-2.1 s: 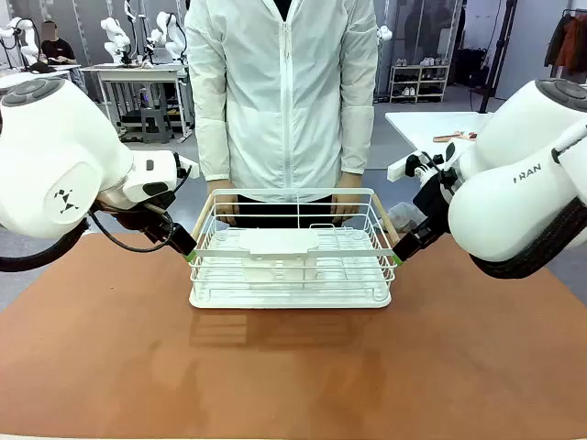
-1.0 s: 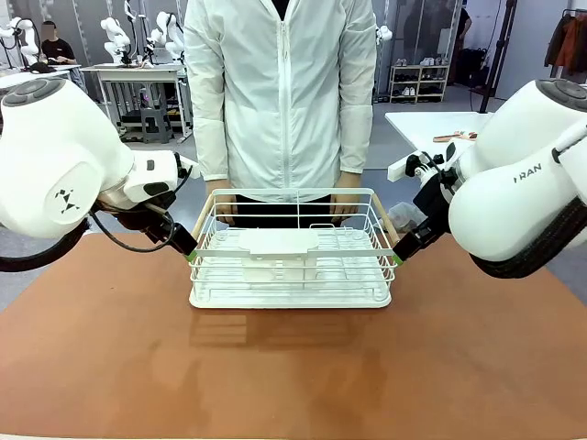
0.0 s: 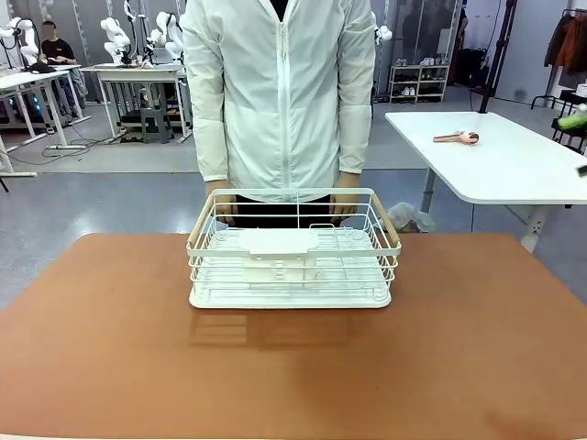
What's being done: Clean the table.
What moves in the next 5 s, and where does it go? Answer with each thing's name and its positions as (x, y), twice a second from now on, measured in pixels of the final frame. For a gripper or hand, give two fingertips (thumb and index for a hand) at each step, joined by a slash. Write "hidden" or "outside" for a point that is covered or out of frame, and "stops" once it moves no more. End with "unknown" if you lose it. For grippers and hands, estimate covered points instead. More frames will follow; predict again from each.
lint roller with pink handle: (460, 137) (460, 137) (460, 137) (460, 137) (460, 137) (460, 137) (460, 137) (462, 130) (448, 124) (335, 131) (249, 137)
hand on the left: (237, 214)/(233, 225) (237, 214)/(233, 225) (242, 216)/(238, 226) (248, 218)/(242, 228) (253, 220)/(247, 230) (327, 204)/(319, 214) (355, 197)/(346, 208) (360, 190)/(352, 202) (364, 171)/(358, 183) (309, 128)/(305, 137) (247, 121)/(246, 132)
hand on the right: (332, 212)/(333, 224) (329, 211)/(331, 223) (331, 204)/(333, 215) (334, 196)/(335, 207) (336, 189)/(337, 200) (409, 149)/(417, 155) (433, 136)/(444, 139) (442, 128)/(448, 134) (439, 120)/(436, 127) (343, 123)/(338, 132) (267, 119)/(264, 129)
robot's right gripper: (580, 168)/(565, 123) (585, 194)/(570, 149) outside/(582, 149) outside/(580, 149) outside outside stops

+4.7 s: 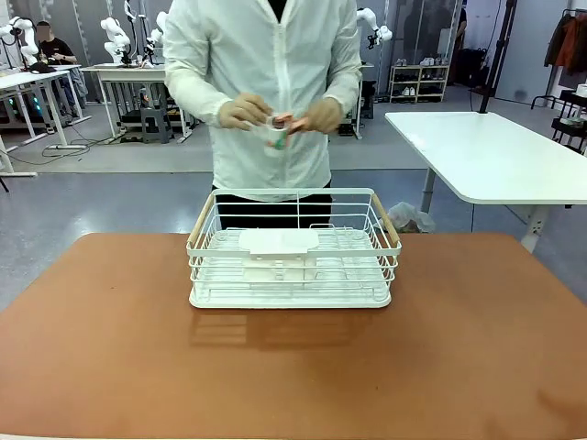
lint roller with pink handle: (283, 129) (227, 142) (236, 136) (169, 149) (159, 156) (149, 162) (140, 167) (136, 168) (133, 165) (129, 161) (127, 159)
hand on the left: (271, 112)/(266, 122) (231, 126)/(232, 139) (238, 129)/(232, 147) (166, 142)/(161, 158) (156, 149)/(151, 164) (145, 155)/(140, 169) (136, 161)/(131, 174) (132, 161)/(128, 174) (129, 157)/(125, 171) (125, 153)/(123, 167) (122, 151)/(121, 165)
hand on the right: (297, 122)/(292, 131) (247, 117)/(245, 128) (261, 114)/(260, 124) (393, 197)/(400, 204) (384, 203)/(389, 212) (375, 210)/(379, 219) (366, 215)/(368, 226) (358, 216)/(357, 228) stops
robot's left gripper: outside outside outside outside outside outside outside (35, 91)/(8, 137) (68, 116)/(39, 159) (90, 119)/(67, 164) (103, 130)/(83, 174)

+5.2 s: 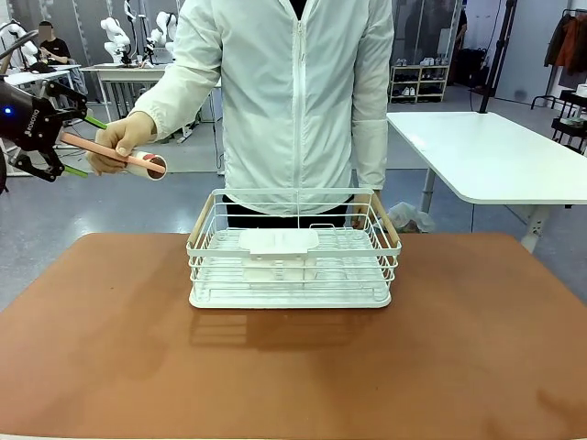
white wire dish rack: (293, 254) (293, 254) (293, 254) (293, 254) (293, 254) (293, 254) (293, 254) (293, 254) (293, 251) (293, 220) (296, 173)
hand on the left: (122, 151)/(120, 165) (118, 151)/(117, 165) (117, 150)/(116, 165) (117, 150)/(116, 166) (140, 203)/(143, 215) (221, 218)/(214, 227) (220, 221)/(210, 226) (200, 224)/(192, 240) (208, 226)/(194, 242) (212, 199)/(193, 213) (218, 162)/(201, 172)
hand on the right: (356, 216)/(354, 228) (354, 216)/(351, 228) (351, 216)/(350, 228) (349, 216)/(349, 227) (346, 216)/(345, 227) (339, 217)/(338, 227) (356, 217)/(356, 228) (381, 221)/(393, 235) (367, 222)/(384, 236) (363, 197)/(384, 208) (367, 163)/(386, 172)
robot's left gripper: (103, 131)/(86, 171) (102, 141)/(94, 160) (97, 147)/(97, 149) (99, 144)/(95, 154) stops

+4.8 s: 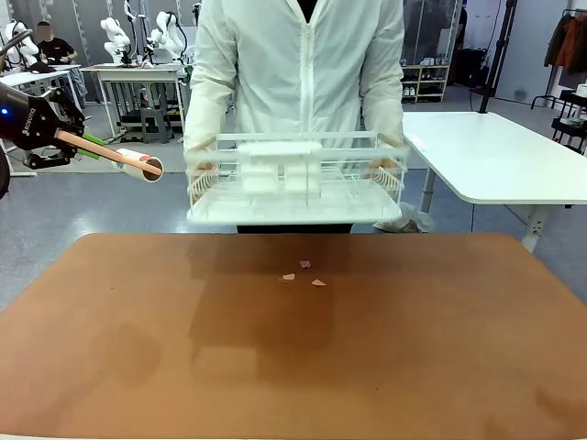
white wire dish rack: (294, 181) (298, 161) (309, 161) (281, 157) (253, 152) (265, 148) (277, 144) (283, 144) stops
lint roller with pink handle: (122, 159) (122, 159) (122, 159) (125, 167) (127, 175) (140, 180) (153, 186) (186, 208) (225, 233) (239, 249) (246, 259)
hand on the left: (213, 166)/(196, 179) (225, 157)/(207, 162) (233, 156)/(216, 167) (215, 151)/(199, 162) (196, 147)/(182, 158) (207, 145)/(193, 153) (218, 143)/(204, 149) (223, 143)/(209, 149) stops
hand on the right: (370, 166)/(388, 176) (362, 159)/(382, 166) (370, 167)/(390, 173) (342, 158)/(359, 166) (315, 148)/(327, 159) (326, 146)/(340, 156) (338, 144)/(352, 152) (343, 145)/(357, 152) stops
robot's left gripper: (100, 144)/(96, 155) (100, 144)/(96, 155) (100, 144)/(96, 155) (100, 145)/(96, 155) (116, 156)/(108, 161) (134, 157)/(126, 162) (140, 170)/(133, 174) (191, 188)/(184, 192) (221, 215)/(214, 219) (233, 234)/(225, 238) (239, 242)/(232, 245)

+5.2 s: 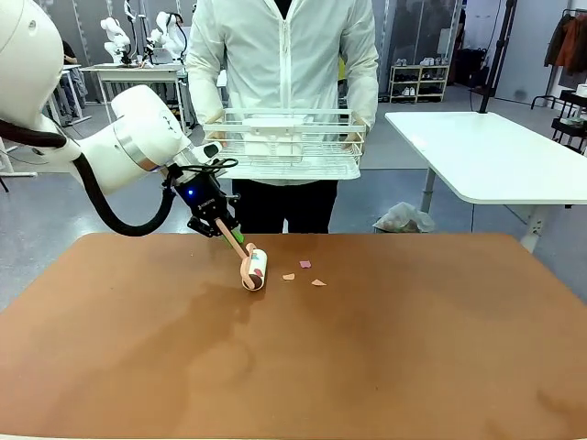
white wire dish rack: (283, 147) (281, 147) (280, 147) (280, 146) (281, 146) (284, 146) (289, 146) (294, 147) (298, 151) (300, 158) (290, 177)
lint roller with pink handle: (248, 259) (270, 260) (344, 264) (344, 243) (319, 192) (190, 176) (52, 184) (23, 187) stops
pink paper scrap: (305, 264) (305, 264) (360, 255) (362, 244) (342, 197) (220, 182) (89, 187) (62, 188) stops
orange paper scrap: (289, 277) (289, 277) (349, 267) (353, 248) (329, 198) (197, 183) (62, 192) (33, 195) stops
hand on the left: (223, 145)/(208, 151) (221, 144)/(206, 151) (220, 143)/(205, 150) (220, 143)/(205, 150) (221, 144)/(205, 150) (224, 145)/(208, 152) (229, 144)/(213, 151) (234, 145)/(218, 153) (240, 146)/(224, 155) (241, 150)/(227, 159) (227, 164)/(212, 175)
hand on the right: (344, 146)/(357, 153) (341, 146)/(355, 153) (340, 146)/(354, 153) (341, 146)/(354, 153) (341, 145)/(355, 152) (345, 144)/(358, 152) (350, 143)/(363, 151) (354, 144)/(368, 153) (359, 150)/(373, 158) (362, 159)/(377, 167) (360, 169)/(373, 180)
robot's left gripper: (241, 242)/(233, 245) (263, 242)/(256, 246) (336, 246)/(329, 249) (347, 243)/(339, 246) (323, 165)/(313, 169) (218, 158)/(208, 160) (12, 158)/outside stops

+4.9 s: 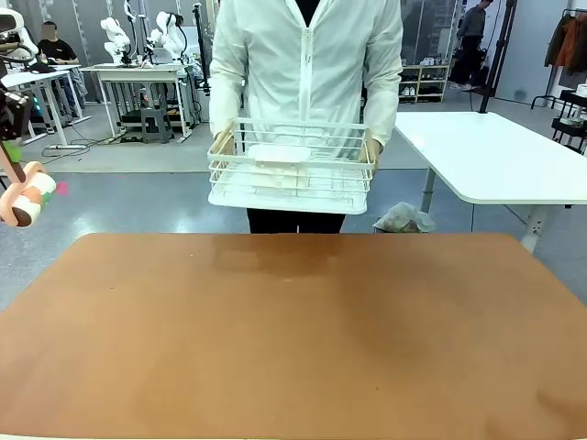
white wire dish rack: (292, 169) (284, 213) (284, 241) (287, 253) stops
lint roller with pink handle: (23, 187) (23, 187) (23, 187) (23, 187) (23, 187) (23, 187) (23, 187) (23, 187) (23, 187) (28, 192) (52, 204)
orange paper scrap: (32, 194) (32, 194) (32, 194) (32, 194) (32, 194) (32, 194) (32, 194) (32, 194) (32, 194) (37, 199) (61, 211)
hand on the left: (231, 156)/(216, 166) (210, 194)/(193, 209) (204, 217)/(185, 233) (205, 220)/(189, 234) (203, 210)/(196, 220) (248, 206)/(246, 215) (255, 214)/(250, 226) (238, 214)/(234, 224) (231, 214)/(227, 225) (230, 214)/(225, 225) (237, 214)/(232, 225)
hand on the right: (360, 162)/(371, 173) (363, 194)/(377, 208) (369, 214)/(383, 229) (367, 219)/(380, 232) (355, 214)/(359, 225) (375, 211)/(380, 221) (348, 213)/(350, 224) (356, 212)/(356, 223) (342, 214)/(341, 225) (332, 214)/(332, 225) (332, 214)/(333, 226)
robot's left gripper: (15, 159)/(2, 159) (15, 159)/(2, 159) (15, 159)/(2, 159) (15, 159)/(2, 159) (15, 159)/(2, 159) (15, 159)/(2, 159) (15, 159)/(2, 159) (15, 159)/(2, 159) (15, 159)/(2, 159) (14, 163)/(0, 164) (55, 184)/(44, 188)

